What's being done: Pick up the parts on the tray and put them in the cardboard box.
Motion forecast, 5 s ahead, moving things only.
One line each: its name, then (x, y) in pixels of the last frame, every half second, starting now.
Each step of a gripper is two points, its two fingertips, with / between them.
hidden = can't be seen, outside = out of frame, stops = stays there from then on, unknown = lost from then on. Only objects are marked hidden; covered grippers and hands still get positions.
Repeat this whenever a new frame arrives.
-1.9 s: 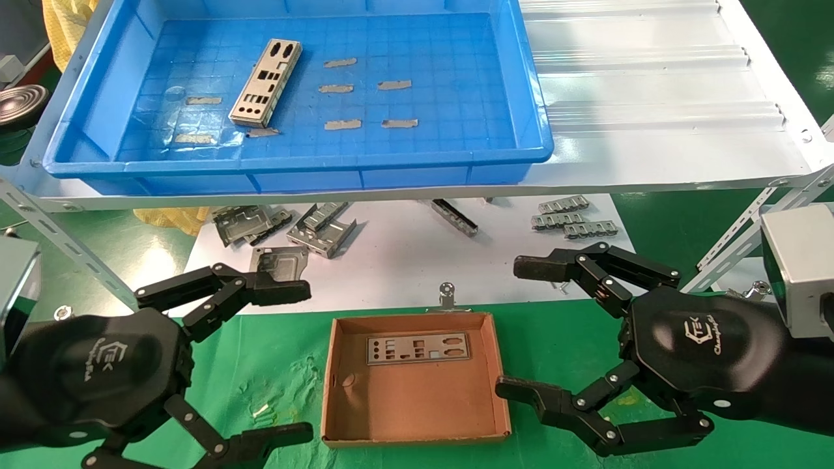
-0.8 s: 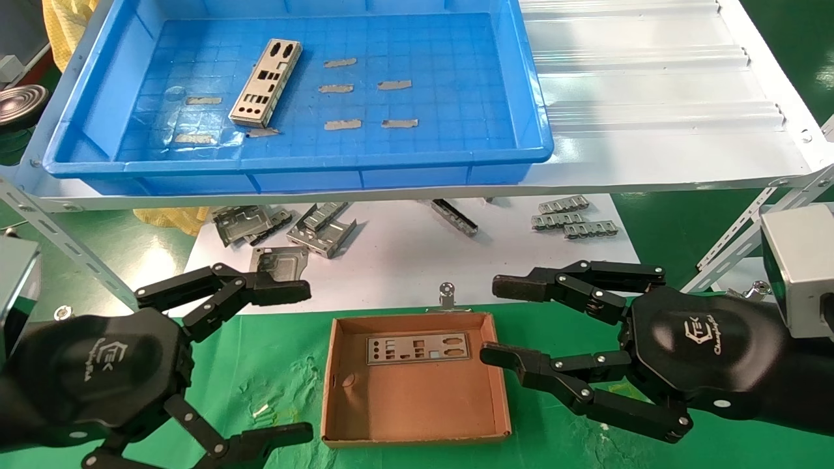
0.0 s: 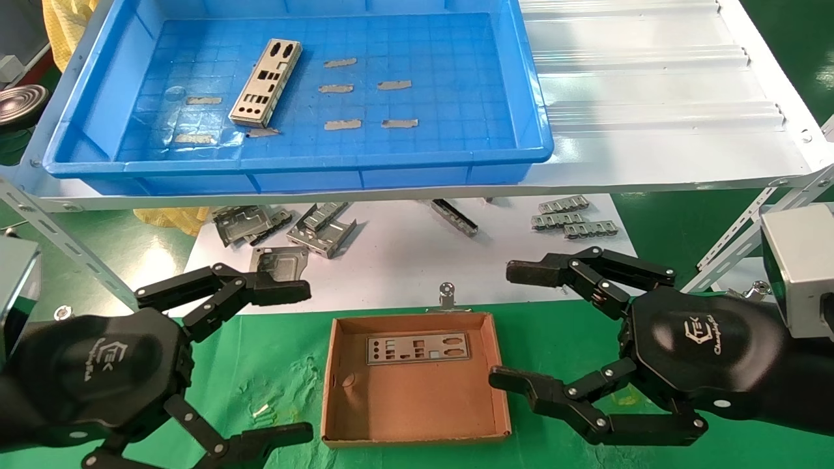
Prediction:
robot's left gripper: (293, 420)/(293, 306) (293, 420)/(293, 306) (293, 420)/(293, 306) (293, 420)/(293, 306) (293, 420)/(293, 306) (293, 420)/(293, 306) (293, 420)/(293, 306) (293, 420)/(293, 306) (297, 385)/(292, 280) (322, 157)/(291, 96) (321, 68)/(280, 34)
robot's right gripper: (538, 363)/(544, 291) (546, 376)/(552, 283) (547, 378)/(554, 282) (547, 378)/(554, 282) (546, 376)/(552, 283) (537, 362)/(544, 291) (530, 339)/(533, 307) (529, 326)/(530, 319) (529, 325)/(529, 320) (529, 331)/(531, 314) (533, 352)/(538, 298)

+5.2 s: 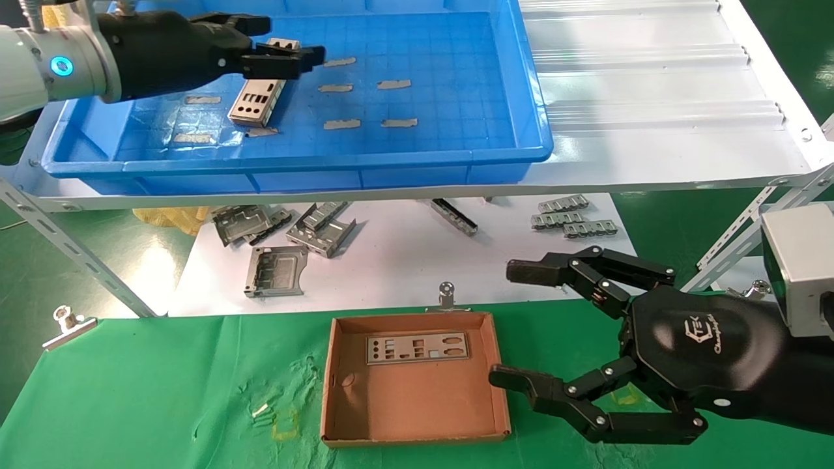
silver metal I/O shield plate: (265, 81) (265, 81) (265, 81) (263, 80) (258, 78) (253, 61) (272, 61) (339, 160) (405, 337) (425, 352) (422, 353)
robot's left gripper: (313, 61)/(270, 32) (299, 62)/(254, 38) (297, 69)/(256, 49) (291, 62)/(260, 48) (283, 52)/(266, 44) (278, 31)/(261, 23) (304, 11)/(288, 0) (378, 154)/(373, 130) (427, 325)/(428, 300) (448, 357)/(449, 335) (443, 359)/(445, 335)
robot's right gripper: (537, 362)/(543, 291) (545, 376)/(552, 284) stops

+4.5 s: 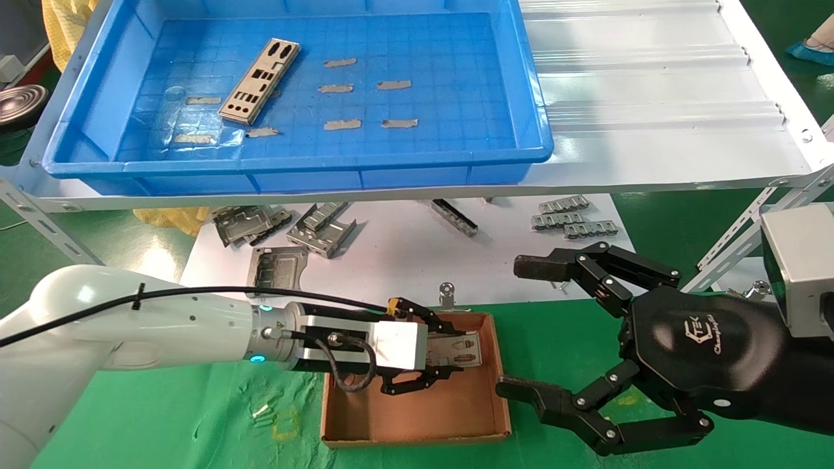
robot's left gripper: (448, 357)/(449, 335) (443, 359)/(445, 335) (444, 371)/(447, 329) (452, 389)/(447, 322) (444, 383)/(436, 312) (412, 364)/(402, 292) (372, 358)/(361, 280) (329, 375)/(321, 283) (293, 419)/(293, 305) stops

